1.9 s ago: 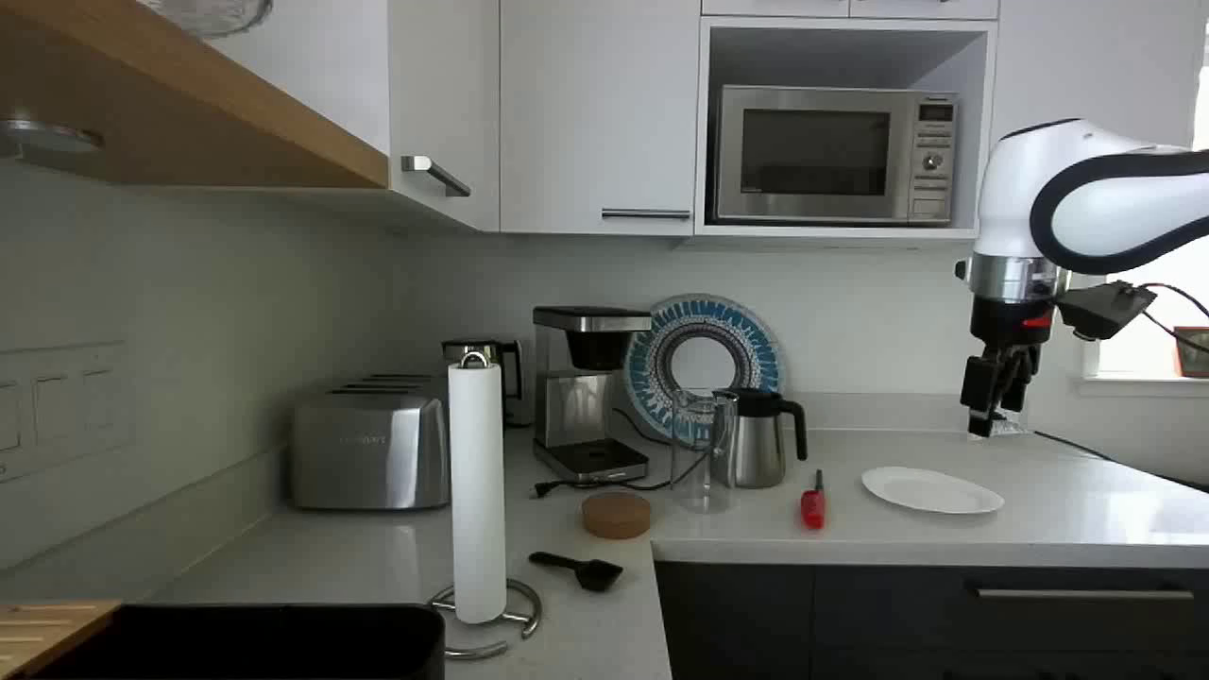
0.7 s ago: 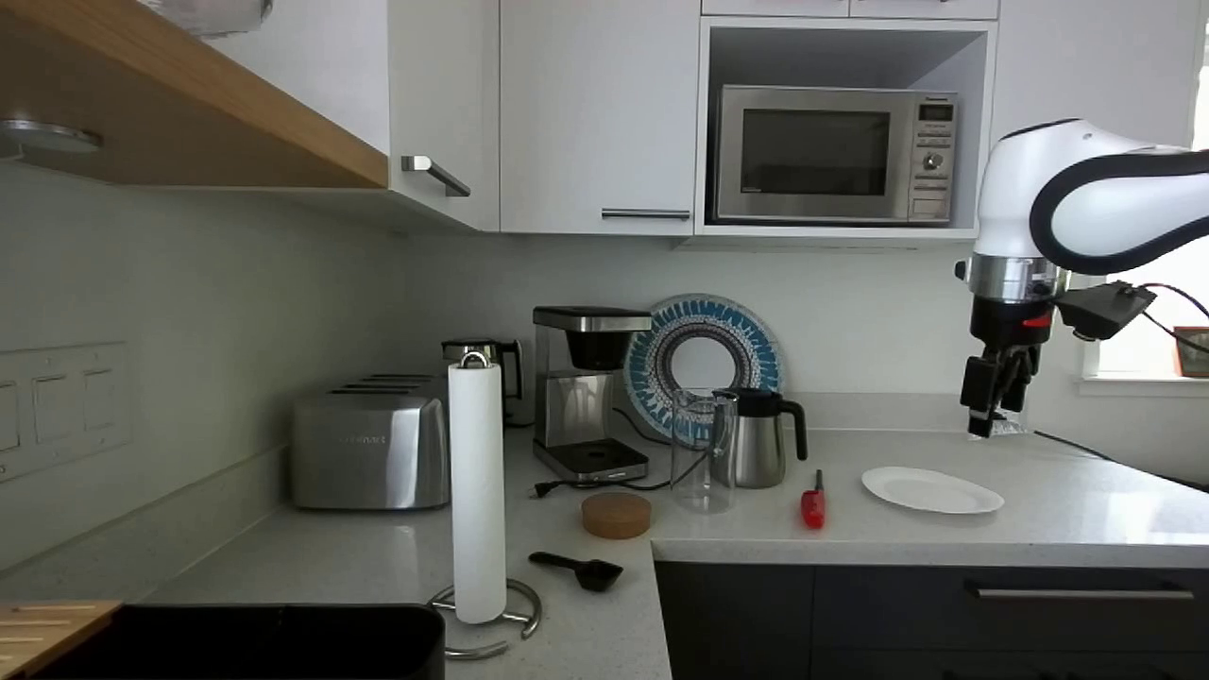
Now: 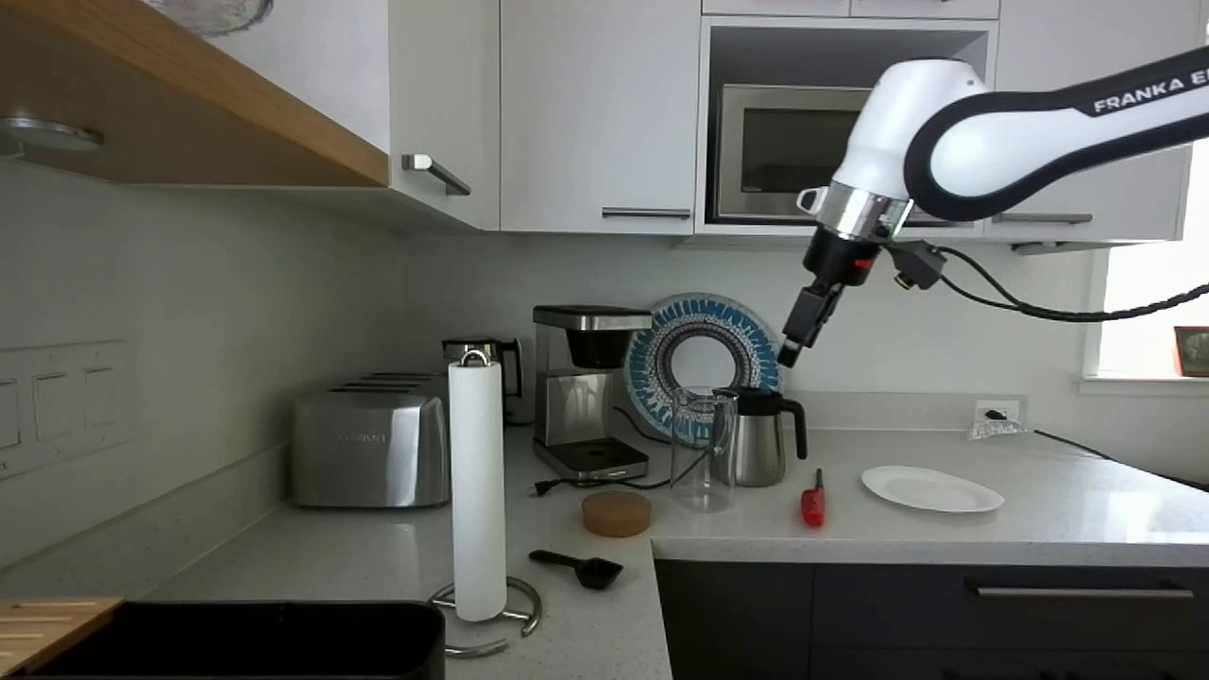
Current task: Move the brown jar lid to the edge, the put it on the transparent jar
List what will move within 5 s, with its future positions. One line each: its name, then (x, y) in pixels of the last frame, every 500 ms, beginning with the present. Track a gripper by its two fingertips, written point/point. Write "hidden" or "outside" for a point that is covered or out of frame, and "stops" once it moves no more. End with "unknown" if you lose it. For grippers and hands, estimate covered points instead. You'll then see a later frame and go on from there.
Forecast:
gripper: (800, 347)/(783, 366) (735, 351)/(721, 369) (736, 348)/(722, 366) (717, 387)/(696, 406) (693, 432)/(657, 448) (676, 452)/(631, 463) (654, 465)/(606, 476) (637, 482)/(589, 492) (629, 490)/(580, 496) (619, 499)/(569, 501) (631, 512)/(578, 514)

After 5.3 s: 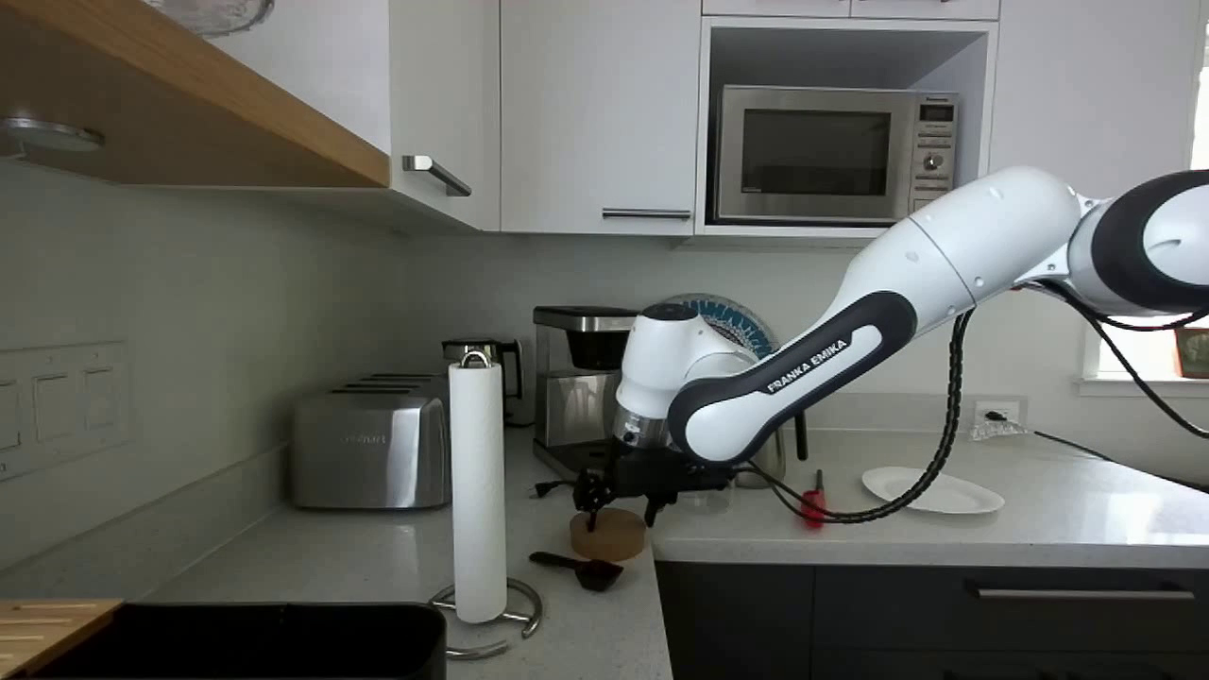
gripper: (645, 520)/(592, 525) (657, 520)/(605, 531) (659, 490)/(608, 499) (647, 477)/(599, 485) (630, 486)/(584, 495) (615, 499)/(568, 510) (616, 507)/(570, 521) (619, 507)/(575, 525) (619, 510)/(576, 528) (625, 515)/(582, 534) (633, 516)/(590, 538)

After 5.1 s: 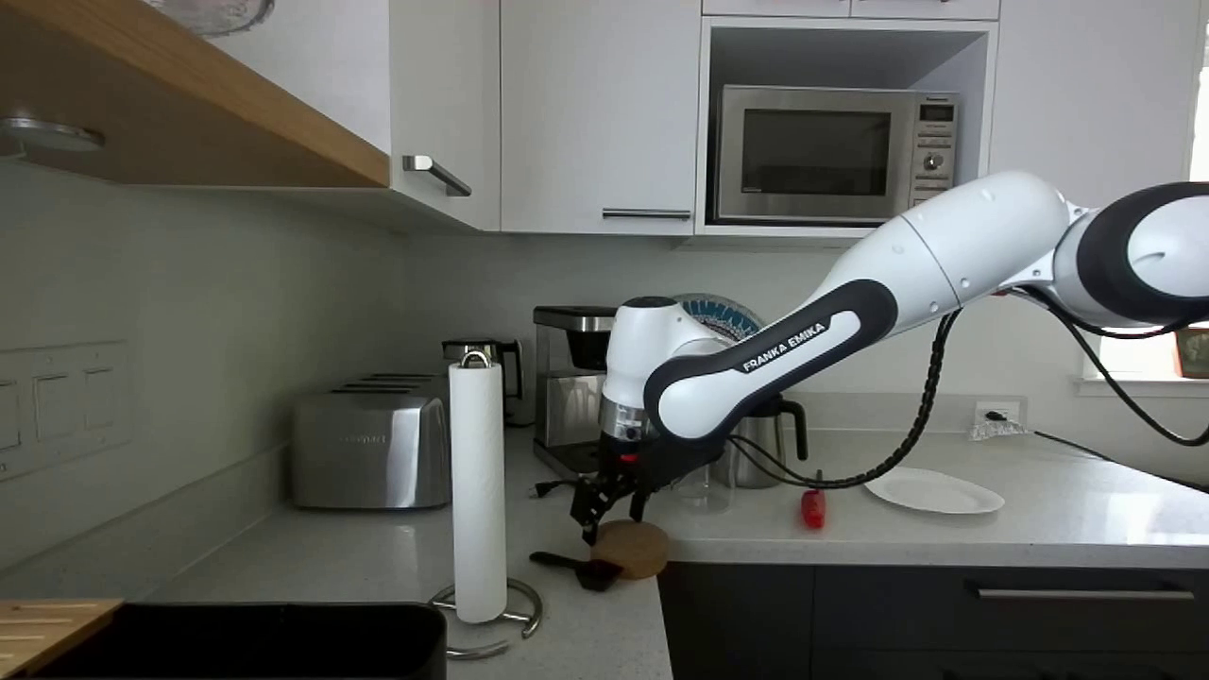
gripper: (634, 516)/(592, 538) (638, 518)/(596, 540) (642, 520)/(601, 542) (640, 504)/(598, 524) (642, 477)/(600, 490) (696, 449)/(655, 461) (814, 421)/(777, 435) (891, 438)/(847, 447) (871, 435)/(824, 435) (797, 491)/(748, 466) (737, 503)/(694, 459)

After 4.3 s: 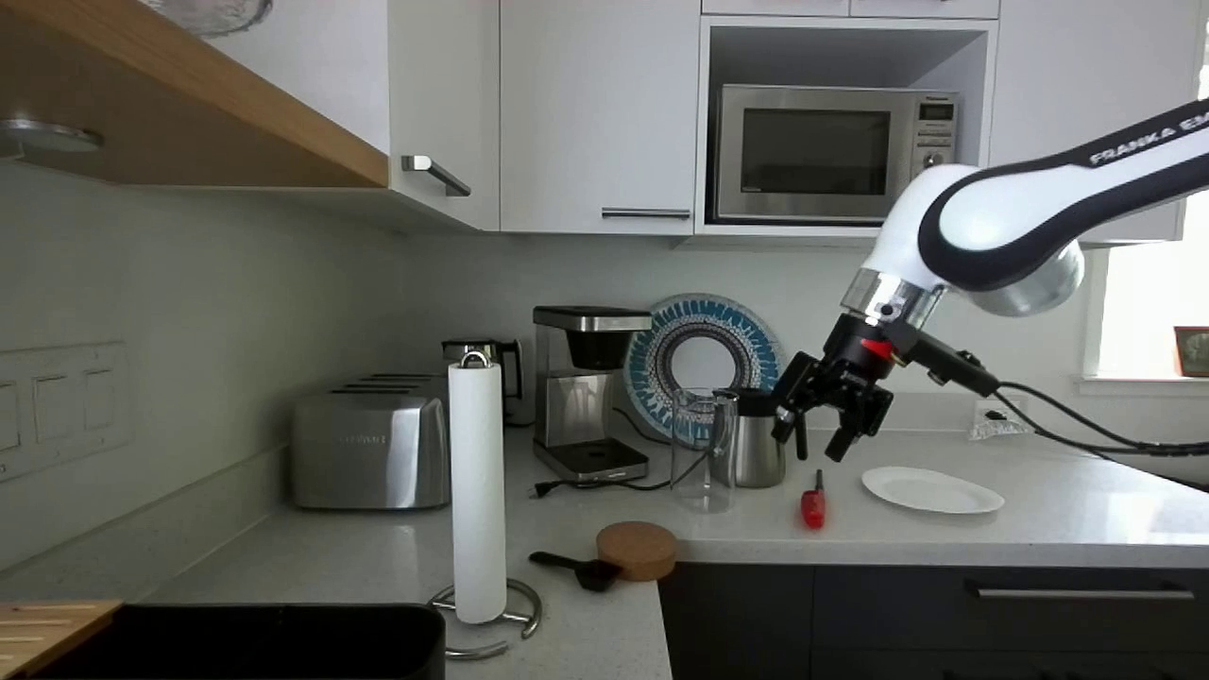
gripper: (831, 457)/(781, 442) (764, 519)/(716, 484) (727, 483)/(689, 436) (726, 484)/(688, 438) (731, 503)/(696, 454) (723, 542)/(690, 490) (716, 565)/(685, 512) (694, 565)/(670, 510) (683, 568)/(663, 511) (675, 560)/(661, 512) (672, 567)/(659, 514)

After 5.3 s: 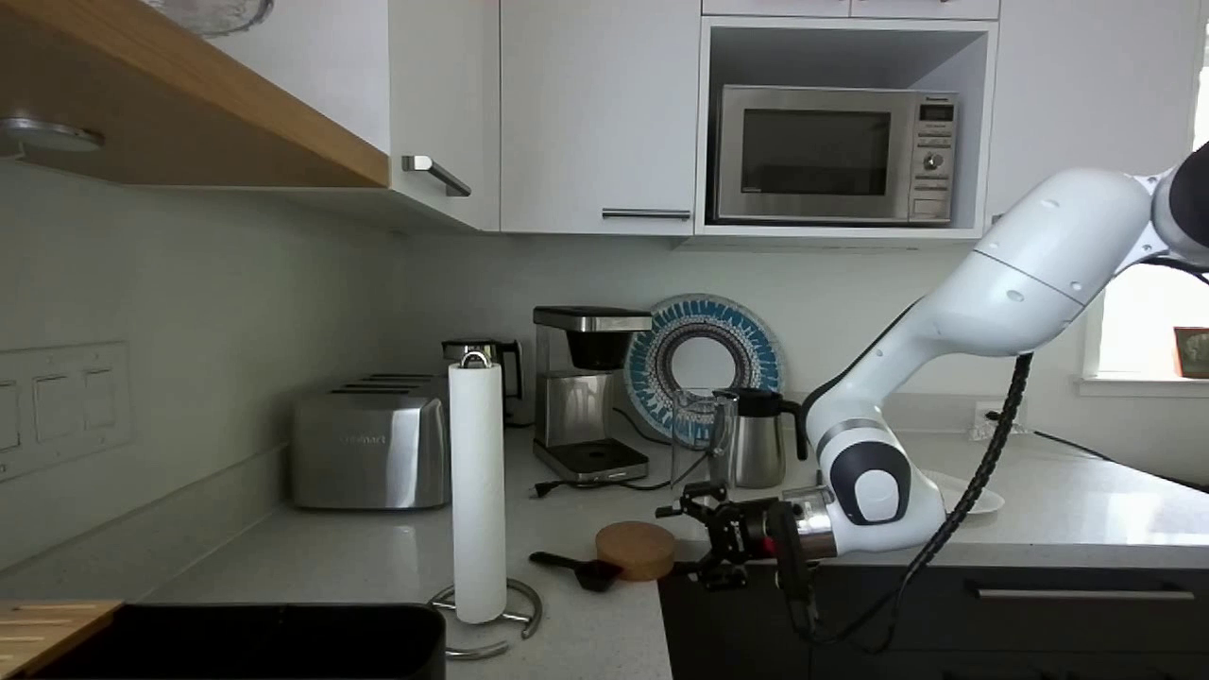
brown round jar lid: (637, 550) (630, 546) (631, 497) (636, 424) (659, 352) (693, 342) (706, 345) (709, 351) (714, 371) (711, 379) (709, 381)
gripper: (668, 568)/(656, 517) (660, 560)/(653, 526) (659, 531)/(654, 508) (662, 436)/(661, 414) (682, 356)/(682, 334) (727, 348)/(723, 327) (732, 352)/(728, 331) (734, 358)/(730, 337) (740, 378)/(734, 359) stops

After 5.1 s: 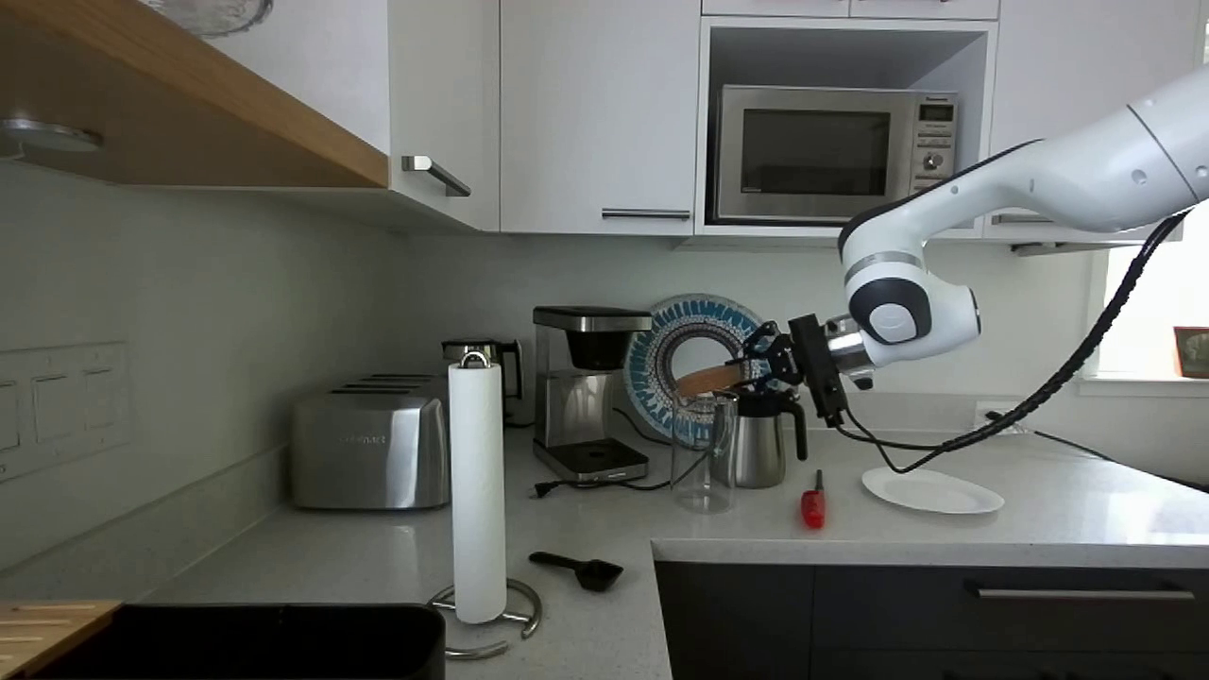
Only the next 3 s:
gripper: (733, 386)/(727, 367) (728, 387)/(721, 367) (729, 389)/(717, 357) (728, 386)/(713, 346) (733, 382)/(714, 337) (736, 375)/(712, 331) (777, 419)/(740, 381)

